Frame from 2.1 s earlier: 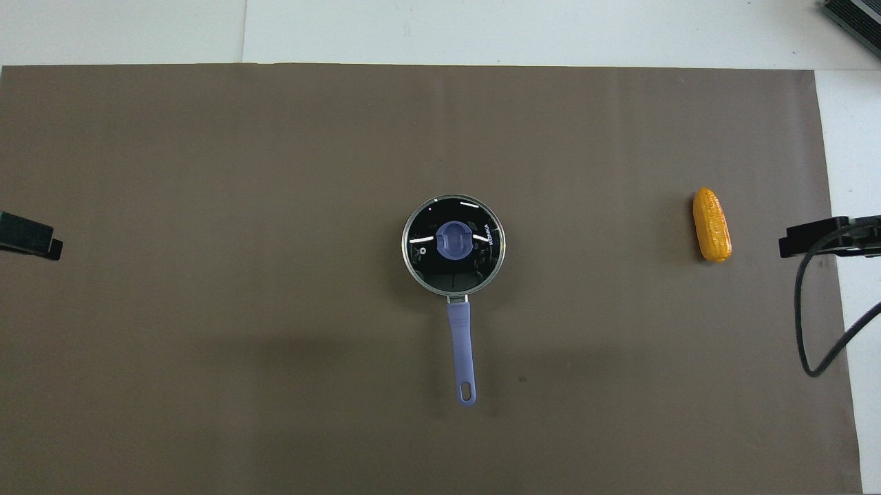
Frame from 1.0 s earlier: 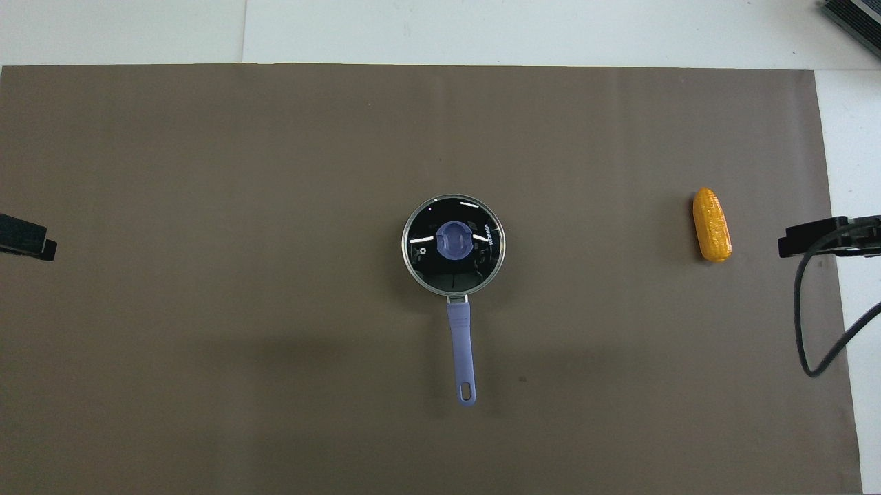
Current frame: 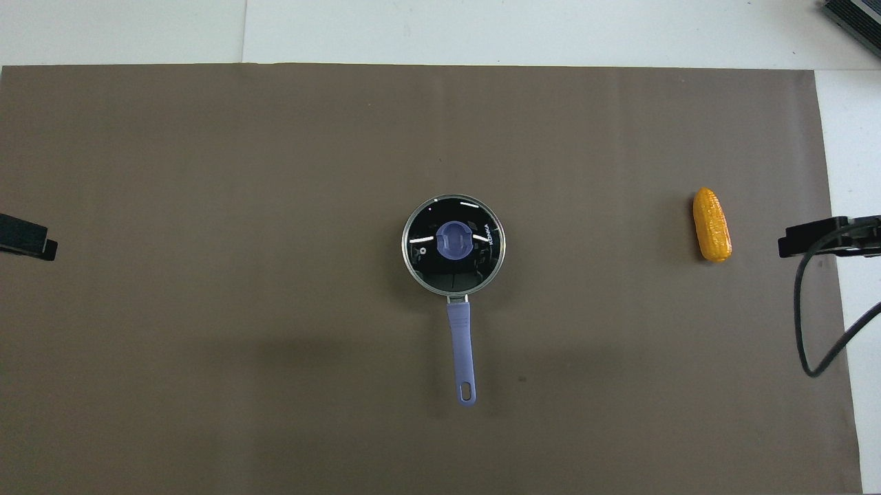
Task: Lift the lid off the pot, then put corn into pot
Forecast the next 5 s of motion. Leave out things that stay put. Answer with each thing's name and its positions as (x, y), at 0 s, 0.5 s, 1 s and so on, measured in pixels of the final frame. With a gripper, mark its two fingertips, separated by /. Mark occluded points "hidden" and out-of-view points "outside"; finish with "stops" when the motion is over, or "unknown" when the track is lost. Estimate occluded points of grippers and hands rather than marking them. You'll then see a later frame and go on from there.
robot's left gripper: (47, 251)/outside (44, 249)/outside (47, 246)/outside (81, 246)/(0, 239) (135, 245)/(55, 239) (199, 246)/(120, 240) (246, 248)/(168, 243) (305, 258)/(229, 255) (355, 260)/(281, 260) (393, 260)/(326, 258) (441, 257)/(382, 260)

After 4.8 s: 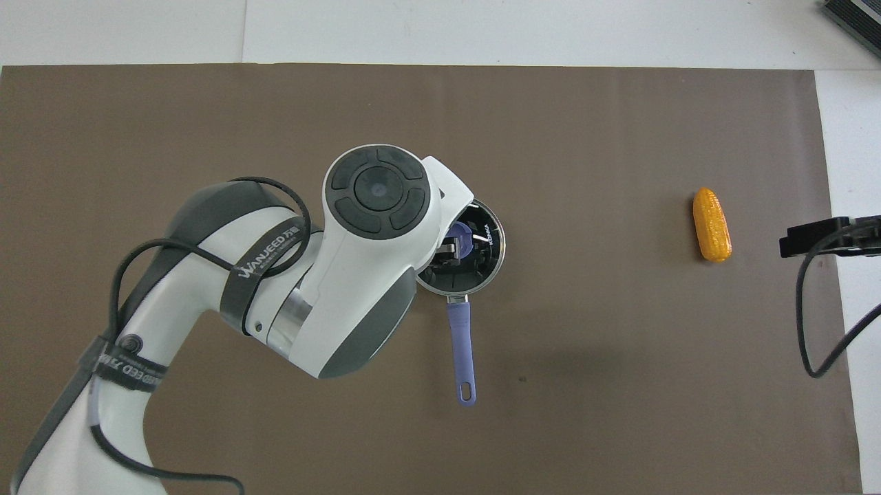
glass lid with blue knob: (453, 245) (453, 245) (453, 245) (453, 245) (453, 245) (453, 245) (453, 245) (453, 245) (446, 239) (402, 216) (332, 201)
yellow corn cob: (712, 226) (712, 226) (712, 226) (712, 226) (712, 226) (712, 226) (707, 223) (713, 209) (710, 206) (687, 196) (605, 199)
robot's left gripper: (429, 260)/(368, 262) (461, 256)/(404, 261) (473, 249)/(419, 256) (475, 242)/(423, 250) (472, 241)/(424, 248) (469, 242)/(428, 248) (468, 240)/(433, 246) (466, 241)/(433, 246) (462, 241)/(426, 247) (426, 211)/(387, 218) (341, 195)/(300, 200)
robot's right gripper: (866, 247)/(787, 247) (809, 213)/(740, 215) (757, 186)/(701, 191) (735, 191)/(686, 196) (728, 213)/(681, 217) (723, 216)/(682, 222) (707, 216)/(689, 219) (714, 197)/(695, 201) (713, 196)/(693, 200) (690, 186)/(670, 190) (611, 188)/(587, 190)

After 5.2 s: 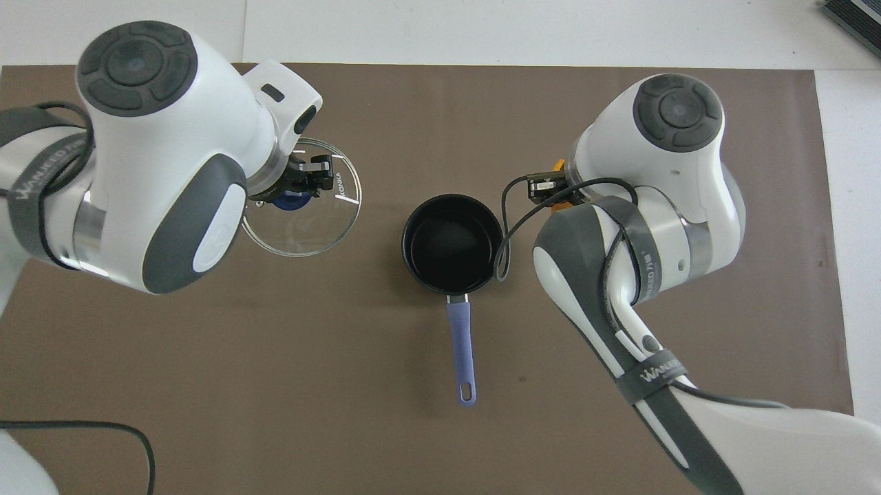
glass lid with blue knob: (301, 198) (224, 201) (172, 225) (149, 245) (146, 257) stops
yellow corn cob: (564, 202) (480, 245) (449, 246) stops
robot's left gripper: (310, 191)/(268, 196) (235, 195)/(194, 197) (171, 228)/(132, 226) (148, 246)/(112, 242) (145, 259)/(111, 256) (149, 261)/(116, 259) (150, 256)/(98, 252) (128, 232)/(71, 230) (156, 220)/(95, 218) (132, 221)/(65, 218) (86, 230)/(9, 228)
robot's right gripper: (572, 200)/(548, 201) (493, 224)/(471, 223) (462, 223)/(441, 221) (462, 222)/(441, 220) (461, 232)/(441, 230) (460, 238)/(440, 237) (463, 245)/(442, 243) (473, 245)/(427, 241) (478, 225)/(426, 219) (578, 196)/(517, 186) (735, 226)/(660, 222)

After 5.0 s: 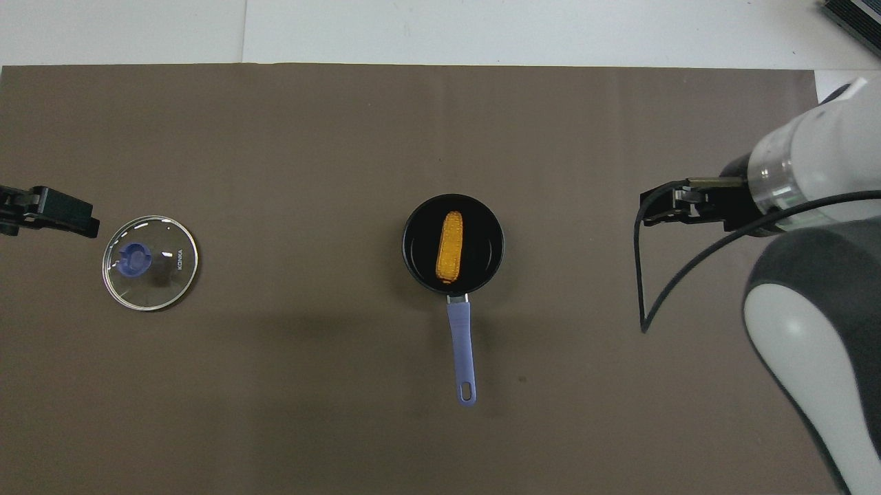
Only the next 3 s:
robot's left gripper: (90, 229)/(14, 227) (81, 236)/(4, 235) (79, 241)/(1, 239) stops
robot's right gripper: (725, 223)/(652, 218) (789, 247)/(713, 238) (816, 243)/(739, 231) (866, 238)/(786, 231) (880, 237)/(798, 233) (876, 237)/(794, 234) (873, 237)/(791, 234)

